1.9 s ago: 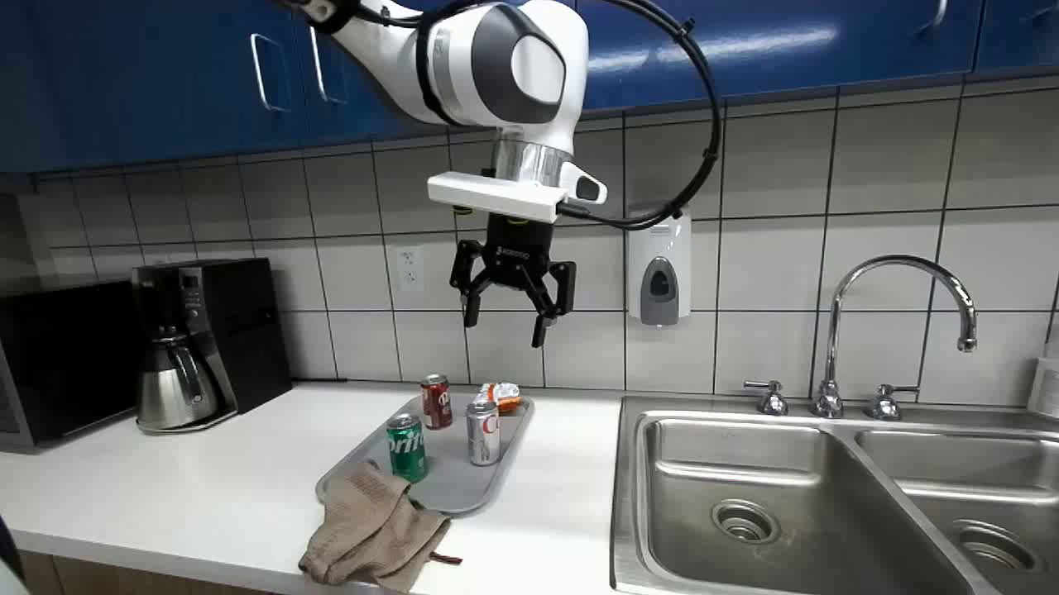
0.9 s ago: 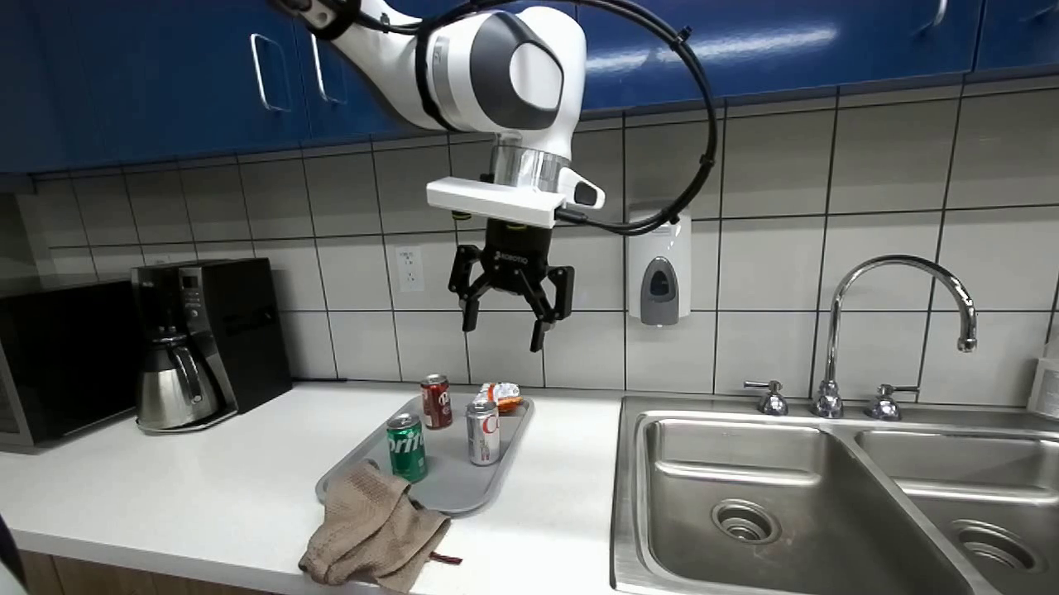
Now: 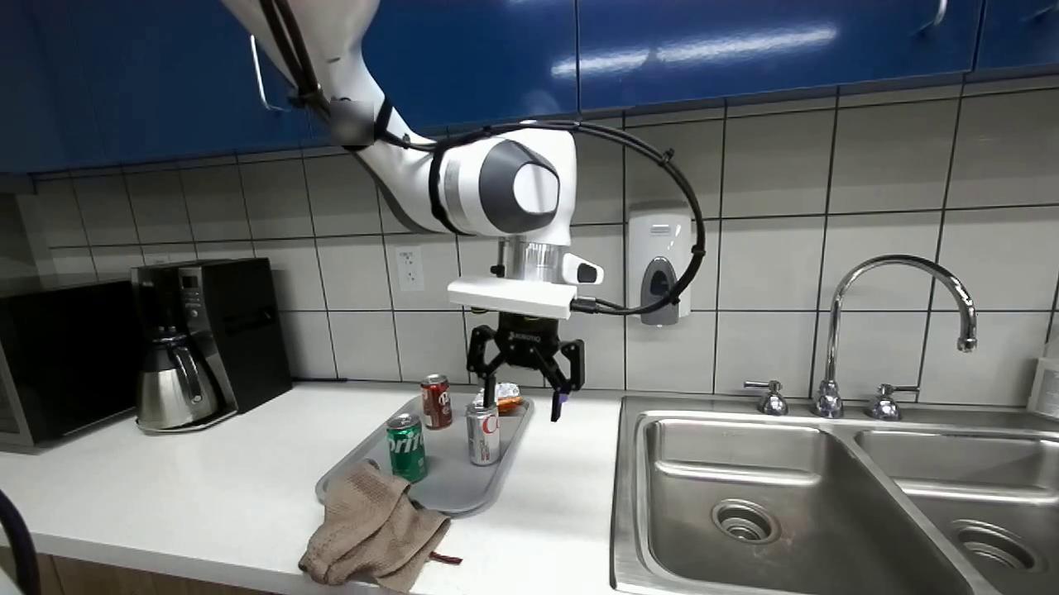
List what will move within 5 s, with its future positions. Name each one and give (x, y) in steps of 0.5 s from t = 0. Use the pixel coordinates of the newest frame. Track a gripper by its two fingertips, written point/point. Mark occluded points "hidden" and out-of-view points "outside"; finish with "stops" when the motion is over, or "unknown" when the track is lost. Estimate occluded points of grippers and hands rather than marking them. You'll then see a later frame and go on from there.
gripper: (555, 420)/(492, 408) (543, 403)/(484, 398) (523, 378)/(468, 377) (513, 369)/(461, 369) (507, 373)/(457, 373) (507, 381)/(458, 381) (506, 382)/(458, 383) (507, 391)/(458, 392) (504, 406)/(457, 407) (508, 417)/(461, 418) (510, 425)/(464, 427)

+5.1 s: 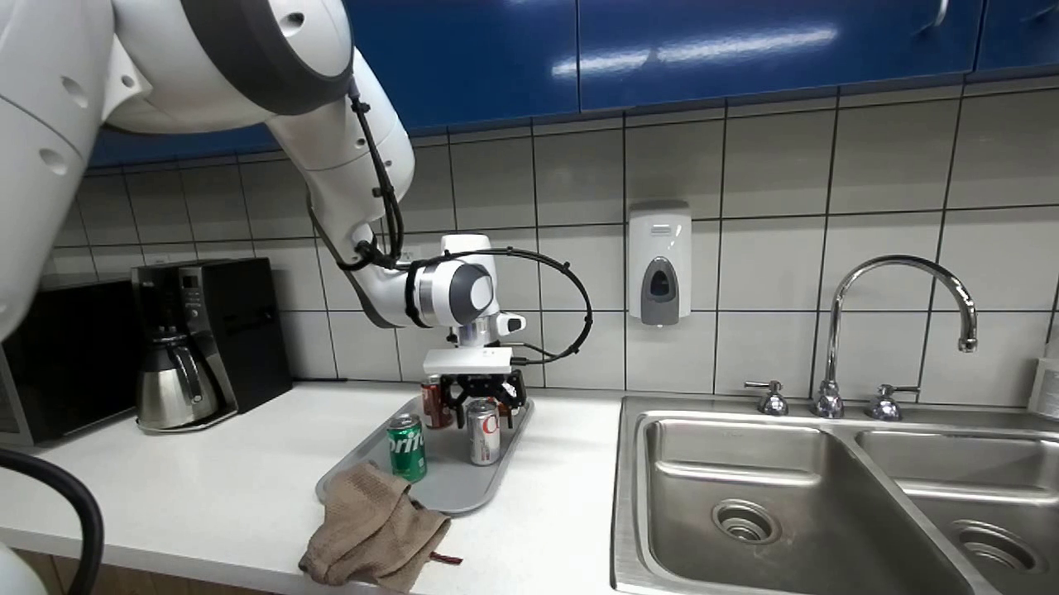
silver Diet Coke can: (483, 433) (483, 433) (483, 433) (483, 433) (483, 433) (483, 433) (484, 432) (484, 432) (486, 426) (496, 410) (516, 408)
gripper: (510, 426)/(464, 428) (510, 426)/(464, 428) (510, 425)/(464, 426) (510, 424)/(464, 426) (509, 427)/(463, 428) (509, 427)/(463, 428) (509, 427)/(462, 428) (501, 432)/(470, 432) (501, 427)/(470, 428) (510, 408)/(479, 409) (536, 407)/(504, 407)

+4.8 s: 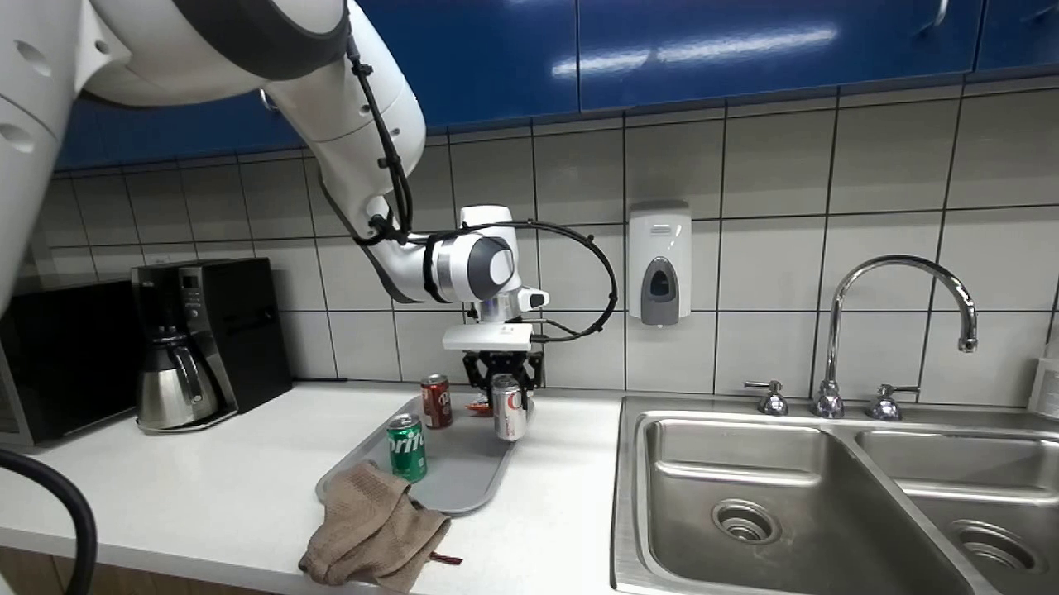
silver Diet Coke can: (510, 407) (525, 410) (531, 421) (537, 434) (541, 442) (543, 447) stops
gripper: (526, 408)/(495, 408) (545, 410)/(513, 410) (549, 419)/(516, 418) (559, 432)/(526, 431) (561, 446)/(527, 445) (564, 453)/(529, 451) (572, 440)/(523, 437) (569, 406)/(520, 405) (539, 391)/(492, 392) (508, 389)/(461, 391) (485, 390)/(439, 392)

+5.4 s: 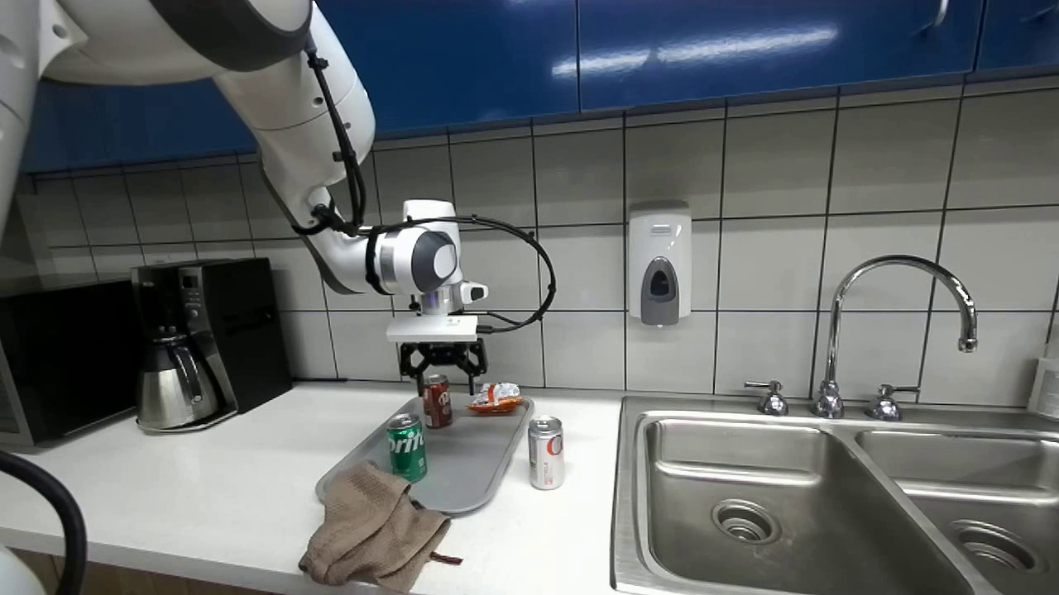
gripper: (472, 393)/(425, 395) (455, 392)/(407, 396) (441, 400)/(392, 405) (437, 404)/(386, 408) (433, 413)/(381, 419) (430, 422)/(377, 428) (429, 432)/(376, 438) (431, 436)/(379, 443) (432, 438)/(379, 445) (424, 443)/(389, 448) (422, 435)/(388, 440)

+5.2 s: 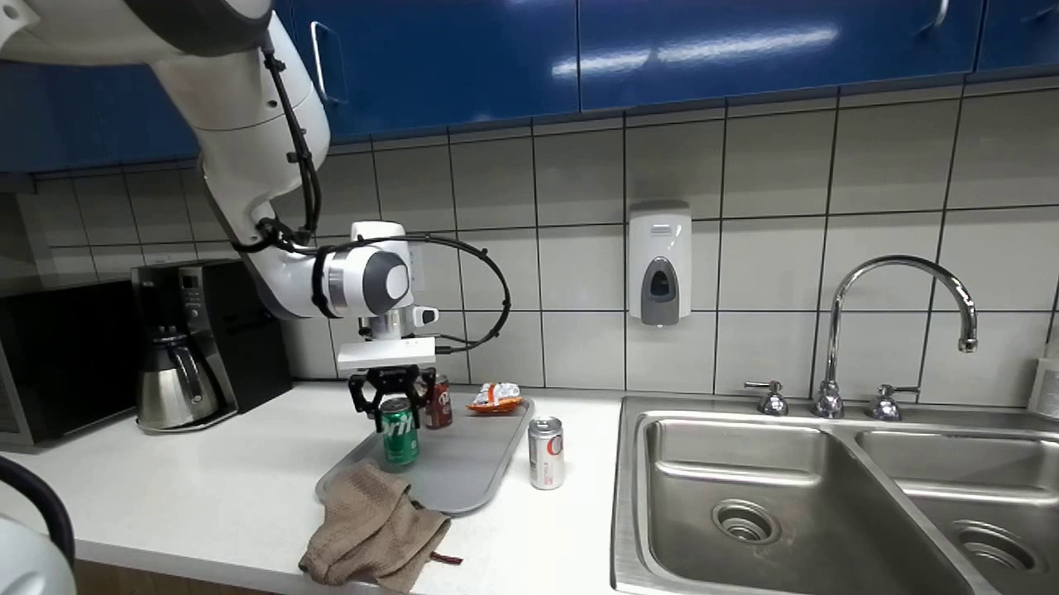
green Sprite can: (399, 431) (372, 420) (346, 414) (327, 422) (326, 428) stops
gripper: (417, 426)/(383, 431) (390, 412)/(357, 418) (361, 406)/(327, 414) (344, 416)/(311, 425) (343, 420)/(310, 430) (342, 421)/(309, 432) (345, 419)/(305, 432) (351, 397)/(303, 412) (371, 369)/(325, 382) (400, 359)/(357, 370) (427, 366)/(386, 375)

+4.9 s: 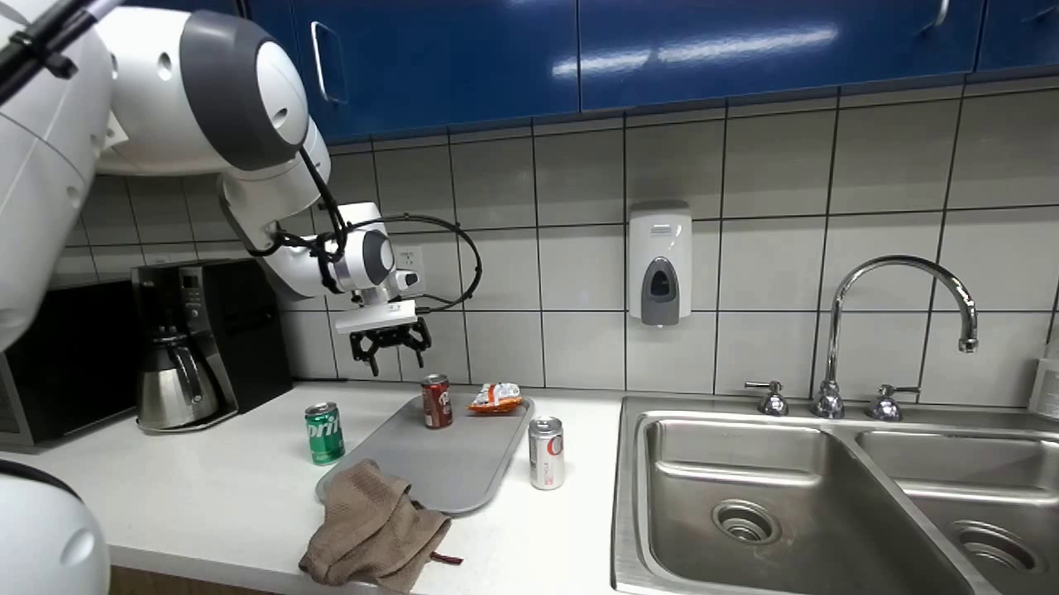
dark red soda can: (437, 402) (437, 402) (437, 402) (437, 402) (437, 402) (437, 402) (437, 402) (438, 402) (437, 400) (423, 392) (404, 380)
gripper: (421, 365)/(379, 374) (443, 366)/(403, 372) (454, 370)/(414, 375) (455, 377)/(416, 382) (456, 388)/(416, 393) (458, 394)/(418, 399) (460, 399)/(420, 403) (459, 397)/(423, 402) (454, 400)/(427, 404) (438, 388)/(411, 390) (417, 380)/(389, 381)

